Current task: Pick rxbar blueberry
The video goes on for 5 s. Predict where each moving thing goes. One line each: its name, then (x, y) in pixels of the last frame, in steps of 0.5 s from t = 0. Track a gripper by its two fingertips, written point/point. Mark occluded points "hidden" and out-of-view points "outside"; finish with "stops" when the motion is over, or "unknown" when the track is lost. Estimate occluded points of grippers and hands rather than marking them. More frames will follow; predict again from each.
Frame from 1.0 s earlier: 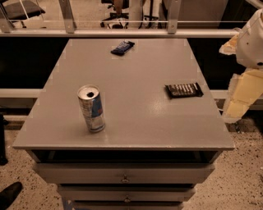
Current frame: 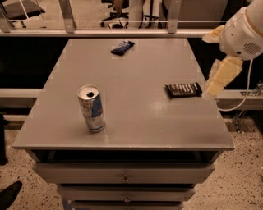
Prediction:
robot gripper: (205, 97)/(203, 39) (184, 78)/(185, 26) (170, 66)/(175, 18) (167, 65)/(174, 18) (157, 61)/(173, 19) (142, 53)/(165, 19) (131, 48)/(156, 22) (120, 50)/(145, 29) (115, 52)/(139, 33) (115, 52)/(134, 37) (118, 49)/(125, 42)

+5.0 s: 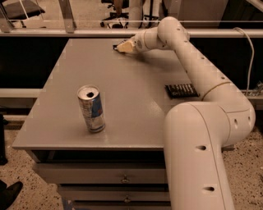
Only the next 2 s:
blue snack bar: (123, 46) (124, 46) (125, 43) (127, 38) (129, 33)
robot gripper: (118, 49)/(125, 42) (118, 49)/(125, 43) (120, 47)/(127, 39) (123, 43)/(131, 32) (125, 39)/(135, 26)

